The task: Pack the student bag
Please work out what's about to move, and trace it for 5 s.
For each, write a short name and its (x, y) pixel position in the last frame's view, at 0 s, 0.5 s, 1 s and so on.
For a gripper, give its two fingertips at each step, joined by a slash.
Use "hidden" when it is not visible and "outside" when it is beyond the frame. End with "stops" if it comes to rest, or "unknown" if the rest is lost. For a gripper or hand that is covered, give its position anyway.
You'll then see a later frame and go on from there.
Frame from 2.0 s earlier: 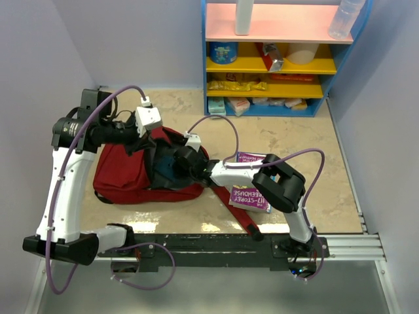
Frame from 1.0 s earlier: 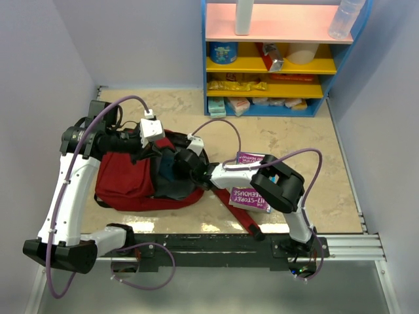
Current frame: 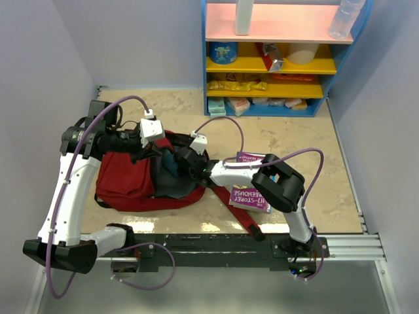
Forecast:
red backpack: (151, 174) (151, 174) (151, 175) (153, 175) (160, 176) (169, 176) (176, 174) (181, 173) stops
teal pencil case: (170, 163) (164, 166) (162, 167) hidden hidden hidden hidden hidden hidden hidden hidden
purple Treehouse book: (251, 181) (251, 181) (251, 181) (251, 181) (251, 181) (251, 181) (251, 181) (249, 180) (247, 179) (242, 176) (249, 178)
robot's left gripper: (162, 154)/(162, 154) (163, 153)/(163, 153) (163, 153)/(163, 153) (165, 156)/(165, 156) (190, 157)/(190, 157) (214, 162)/(214, 162) (225, 168)/(225, 168) (232, 176)/(232, 176) (229, 173)/(229, 173) stops
robot's right gripper: (182, 162)/(182, 162) (164, 169)/(166, 169) (166, 166)/(178, 166) (191, 148)/(205, 149) (251, 166)/(265, 173) (259, 176)/(273, 184) (258, 182)/(272, 189) (252, 183)/(265, 190) (251, 182)/(261, 188) (245, 181)/(255, 187) (251, 175)/(261, 180)

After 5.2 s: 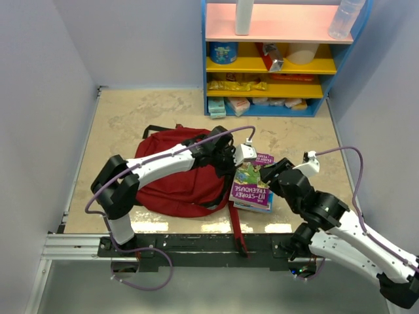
purple Treehouse book: (253, 179) (255, 179) (255, 179) (253, 179) (255, 179) (255, 174) (255, 171) (254, 173) (237, 172) (217, 172) (199, 169)
robot's left gripper: (235, 175)/(235, 175) (237, 177)/(237, 177) (237, 177)/(237, 177) (236, 175)/(236, 175) (238, 174)/(238, 174) (238, 175)/(238, 175) (239, 176)/(239, 176) (231, 169)/(231, 169) (204, 159)/(204, 159) (195, 148)/(195, 148) (196, 151)/(196, 151)
robot's right gripper: (260, 169)/(270, 177) (271, 182)/(282, 193) (263, 180)/(273, 190) (260, 180)/(269, 188) (263, 182)/(269, 189) (263, 169)/(270, 176) (255, 172)/(261, 177) (258, 175)/(261, 177) (237, 166)/(240, 167) (223, 175)/(226, 176) (203, 178)/(206, 179)

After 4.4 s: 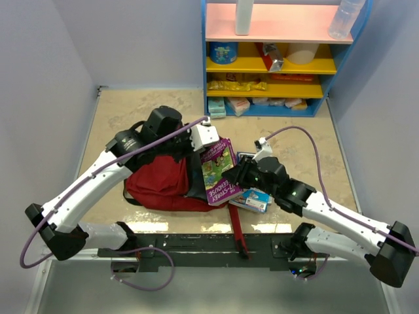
purple Treehouse book: (219, 172) (201, 170) (188, 162) hidden hidden hidden hidden hidden hidden hidden hidden
robot's left gripper: (196, 149)/(196, 149) (196, 150)/(196, 150) (198, 153)/(198, 153) (202, 150)/(202, 150) (205, 144)/(205, 144) (210, 148)/(210, 148) (219, 165)/(219, 165) (224, 171)/(224, 171) (227, 172)/(227, 172) (225, 170)/(225, 170) (218, 158)/(218, 158)
robot's right gripper: (223, 173)/(227, 174) (208, 179)/(212, 180) (182, 154)/(185, 155) (175, 153)/(178, 155) (172, 156)/(187, 163) (215, 156)/(232, 162) (256, 174)/(273, 187) (258, 190)/(274, 203) (251, 197)/(265, 209) (249, 197)/(252, 201) (252, 194)/(254, 196)

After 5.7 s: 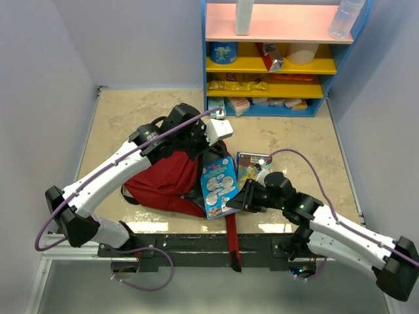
light blue book: (221, 187) (206, 180) (198, 165) hidden hidden hidden (182, 172) hidden hidden hidden hidden
robot's left gripper: (208, 150)/(208, 150) (209, 155)/(209, 155) (208, 156)/(208, 156) (209, 159)/(209, 159) (209, 159)/(209, 159) (210, 159)/(210, 159) (208, 159)/(208, 159) (212, 158)/(212, 158) (225, 167)/(225, 167) (228, 175)/(228, 175) (228, 177)/(228, 177)
robot's right gripper: (227, 204)/(230, 205) (209, 196)/(212, 196) (200, 169)/(202, 169) (185, 171)/(187, 172) (176, 180)/(187, 182) (185, 182)/(198, 182) (181, 184)/(193, 184) (209, 169)/(223, 171) (254, 167)/(271, 177) (258, 186)/(273, 196) (252, 198)/(266, 209)

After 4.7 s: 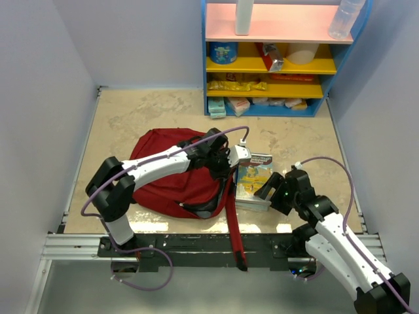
yellow book: (254, 178) (254, 178) (254, 178) (255, 177) (254, 175) (241, 156) (230, 164) (213, 167) (205, 168) (187, 167) (179, 168)
robot's left gripper: (228, 177)/(228, 177) (228, 177)/(228, 177) (227, 177)/(227, 177) (226, 177)/(226, 177) (225, 177)/(225, 177) (196, 150)/(196, 150) (192, 137)/(192, 137) (193, 141)/(193, 141) (195, 143)/(195, 143) stops
robot's right gripper: (255, 194)/(269, 204) (252, 197)/(264, 208) (255, 194)/(262, 204) (259, 195)/(261, 197) (258, 191)/(261, 194) (247, 167)/(249, 169) (239, 174)/(241, 176) (222, 176)/(224, 178) (213, 175)/(215, 176) (189, 177)/(191, 177) (178, 187)/(192, 188)

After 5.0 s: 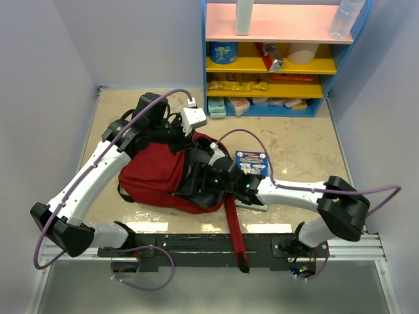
dark blue book: (251, 175) (251, 175) (251, 175) (251, 175) (251, 175) (251, 175) (248, 173) (248, 172) (248, 171) (247, 171) (243, 169)
robot's left gripper: (196, 145)/(196, 145) (197, 144)/(197, 144) (198, 144)/(198, 144) (199, 145)/(199, 145) (218, 161)/(218, 161) (217, 173)/(217, 173) (222, 176)/(222, 176) (222, 178)/(222, 178) (220, 172)/(220, 172) stops
robot's right gripper: (179, 187)/(193, 188) (201, 184)/(201, 184) (193, 184)/(193, 184) (186, 187)/(196, 187) (245, 166)/(259, 174) (256, 182)/(271, 191) (251, 187)/(263, 195) (249, 184)/(262, 192) (255, 163)/(268, 172) (251, 162)/(263, 169) (246, 165)/(255, 171)

